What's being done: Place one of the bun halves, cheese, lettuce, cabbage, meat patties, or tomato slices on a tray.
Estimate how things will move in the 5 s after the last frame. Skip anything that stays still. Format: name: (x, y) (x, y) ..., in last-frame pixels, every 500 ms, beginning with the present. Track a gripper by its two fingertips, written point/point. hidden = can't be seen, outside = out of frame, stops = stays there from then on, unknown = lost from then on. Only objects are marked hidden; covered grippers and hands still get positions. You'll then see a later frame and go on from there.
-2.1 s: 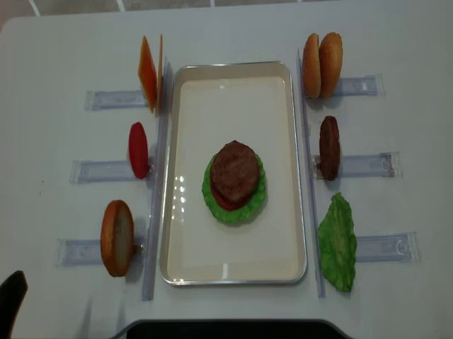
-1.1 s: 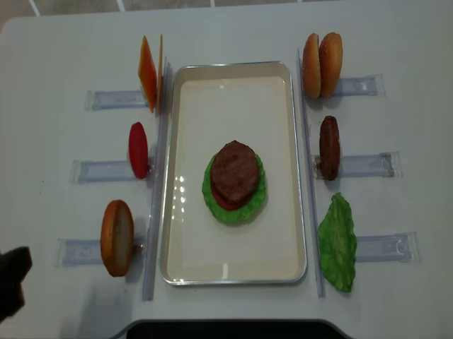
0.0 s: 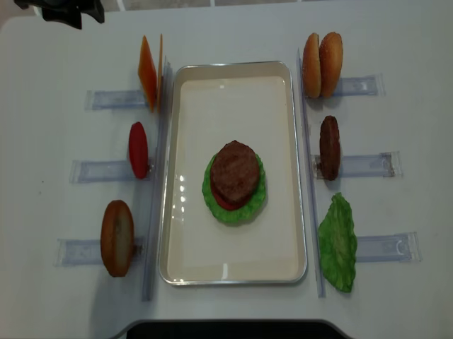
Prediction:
orange cheese slice: (160, 73) (160, 73) (160, 73) (159, 68) (155, 50) (147, 92) (147, 146) (178, 150) (208, 154) (232, 157) (234, 162)
black robot gripper: (102, 23)/(80, 29) (152, 28)/(129, 35) (163, 46)/(142, 52) (167, 60)/(150, 64) (156, 40)/(146, 43) (145, 81)/(140, 86) (145, 135)/(143, 142) (175, 141)/(173, 148) (205, 146)/(204, 153) (229, 150)/(229, 157) (229, 155)/(228, 162)

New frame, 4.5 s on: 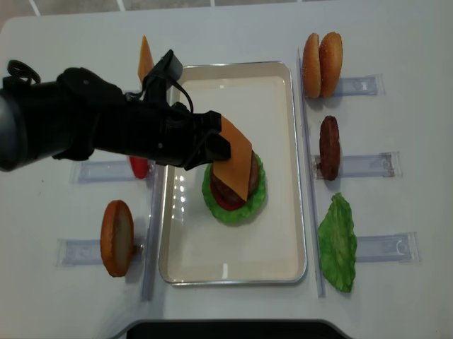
orange cheese slice: (231, 157) (234, 162) (229, 165) (227, 169) (226, 172) stops
black robot gripper: (229, 150)/(229, 157) (229, 155)/(228, 162) (235, 161)/(221, 165) (201, 134)/(181, 139) (167, 107)/(141, 113) (103, 90)/(73, 93) (51, 106)/(18, 109) (26, 197)/(0, 199) (22, 250)/(0, 253) (12, 267)/(0, 270) (14, 270)/(0, 272)

